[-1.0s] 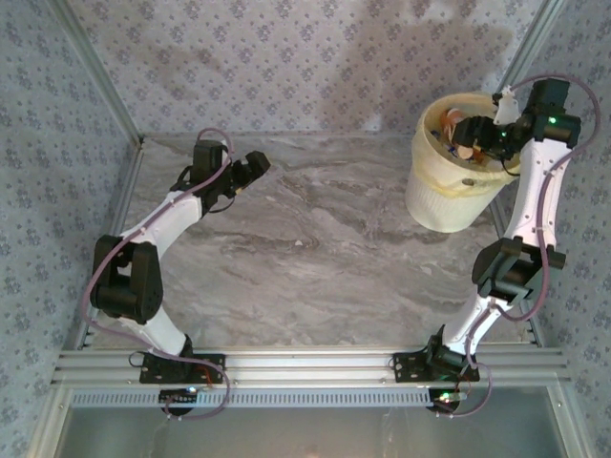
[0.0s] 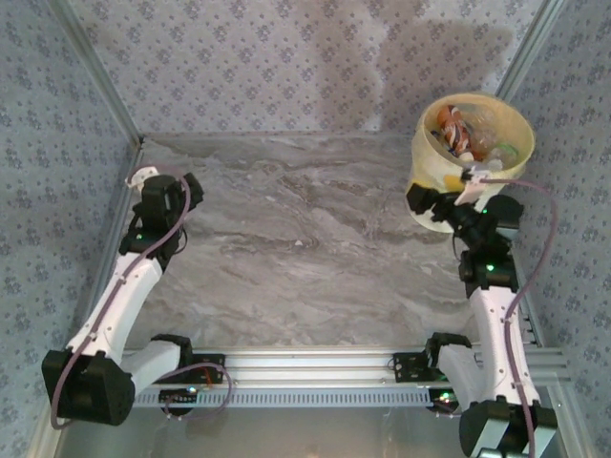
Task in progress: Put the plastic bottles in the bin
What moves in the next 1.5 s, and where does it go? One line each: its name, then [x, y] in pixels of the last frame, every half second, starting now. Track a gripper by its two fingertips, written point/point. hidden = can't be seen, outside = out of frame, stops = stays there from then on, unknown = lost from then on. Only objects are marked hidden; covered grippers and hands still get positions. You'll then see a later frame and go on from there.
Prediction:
robot's left gripper: [153, 199]/[185, 180] [137, 236]/[169, 220] [166, 230]/[198, 223] [165, 224]/[197, 217]
robot's right gripper: [412, 180]/[443, 178] [393, 225]/[426, 227] [407, 224]/[439, 227] [405, 230]/[436, 231]

